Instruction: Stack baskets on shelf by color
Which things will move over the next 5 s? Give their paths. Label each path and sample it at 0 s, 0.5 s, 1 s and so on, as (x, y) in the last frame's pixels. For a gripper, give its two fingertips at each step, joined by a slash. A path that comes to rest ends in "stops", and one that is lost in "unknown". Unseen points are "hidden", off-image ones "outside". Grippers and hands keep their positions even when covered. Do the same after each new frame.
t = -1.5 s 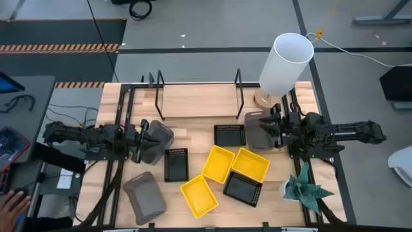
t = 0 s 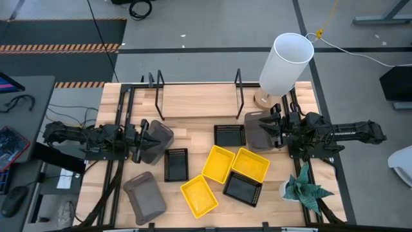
robot's right gripper: (258, 124)/(258, 119) (258, 124)/(258, 119) (258, 124)/(258, 119) (258, 124)/(258, 119) (260, 121)/(259, 116) (249, 122)/(249, 118) (239, 152)/(239, 148) (250, 152)/(249, 148) (243, 158)/(242, 152) (224, 173)/(222, 166) (228, 203)/(227, 195)

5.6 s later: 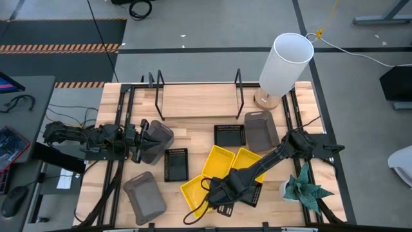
black mesh basket: (243, 189) (243, 189) (242, 189) (242, 188) (241, 187) (239, 185) (231, 168) (224, 146) (229, 134) stops
robot's right gripper: (227, 200)/(230, 190) (233, 200)/(237, 192) (235, 203)/(240, 195) (237, 202)/(241, 195) (241, 200)/(241, 200) (236, 206)/(236, 206) (232, 177)/(232, 177) (226, 155)/(226, 155) (230, 142)/(230, 142) (232, 143)/(232, 142) (234, 145)/(234, 141)

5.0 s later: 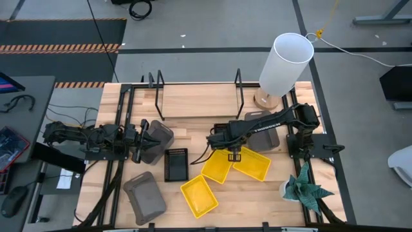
yellow basket: (218, 164) (218, 164) (218, 164) (216, 165) (213, 166) (210, 168) (225, 167) (247, 166) (251, 169) (245, 178) (242, 180)
yellow basket: (252, 164) (252, 164) (252, 164) (252, 164) (252, 164) (253, 165) (253, 165) (253, 165) (251, 169) (245, 178) (242, 180)
robot's right gripper: (234, 145)/(234, 141) (221, 155)/(220, 149) (209, 161)/(207, 155) (210, 161)/(207, 156) (209, 159)/(208, 158) (207, 156)/(207, 156) (226, 154)/(226, 154) (250, 153)/(250, 153) (254, 157)/(254, 157) (246, 168)/(247, 165) (231, 179)/(232, 176)

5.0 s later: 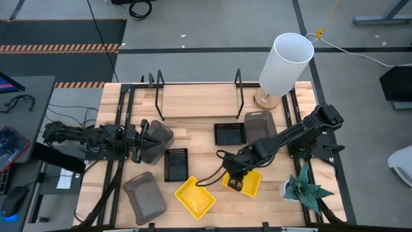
yellow basket: (195, 198) (195, 198) (195, 198) (195, 198) (196, 198) (199, 198) (203, 198) (206, 194) (210, 186) (218, 177) (228, 175)
robot's right gripper: (231, 179)/(232, 176) (211, 191)/(212, 187) (203, 188)/(204, 183) (201, 193)/(203, 184) (203, 194)/(205, 186) (204, 191)/(204, 190) (205, 189)/(205, 189) (207, 183)/(207, 183) (212, 174)/(212, 174) (224, 162)/(224, 162) (229, 165)/(229, 165)

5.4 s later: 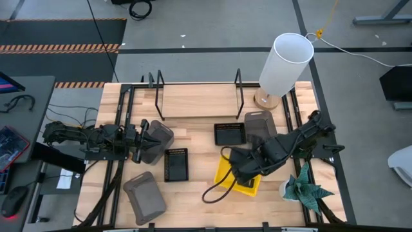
yellow basket: (236, 174) (240, 174) (245, 173) (246, 174) (245, 175) (243, 177) (242, 178) stops
robot's right gripper: (240, 161)/(240, 161) (251, 160)/(251, 160) (251, 162)/(251, 162) (249, 164)/(249, 164) (247, 166)/(247, 166) (246, 168)/(246, 168) (243, 169)/(243, 167) (244, 172)/(245, 169) (242, 173)/(245, 165) (237, 172)/(238, 163) (229, 172)/(228, 163)

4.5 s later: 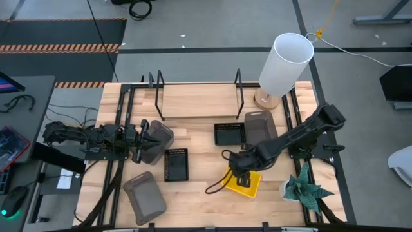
yellow basket: (242, 180) (242, 180) (241, 180) (239, 182) (227, 181) (225, 176) (225, 173) (225, 173) (225, 173) (224, 172) (223, 171)
yellow basket: (242, 180) (242, 180) (241, 180) (239, 182) (227, 181) (225, 176) (225, 173) (225, 173) (225, 173) (224, 172) (223, 171)
yellow basket: (242, 180) (242, 180) (241, 180) (239, 182) (227, 181) (225, 176) (225, 173) (225, 173) (225, 173) (224, 172) (223, 171)
robot's right gripper: (237, 172)/(238, 163) (229, 172)/(228, 163) (232, 173)/(226, 167) (229, 170)/(228, 168) (228, 166)/(228, 164) (229, 161)/(229, 157) (224, 168)/(224, 161) (217, 194)/(217, 187) (218, 195)/(219, 185) (221, 195)/(221, 185) (223, 191)/(223, 190)

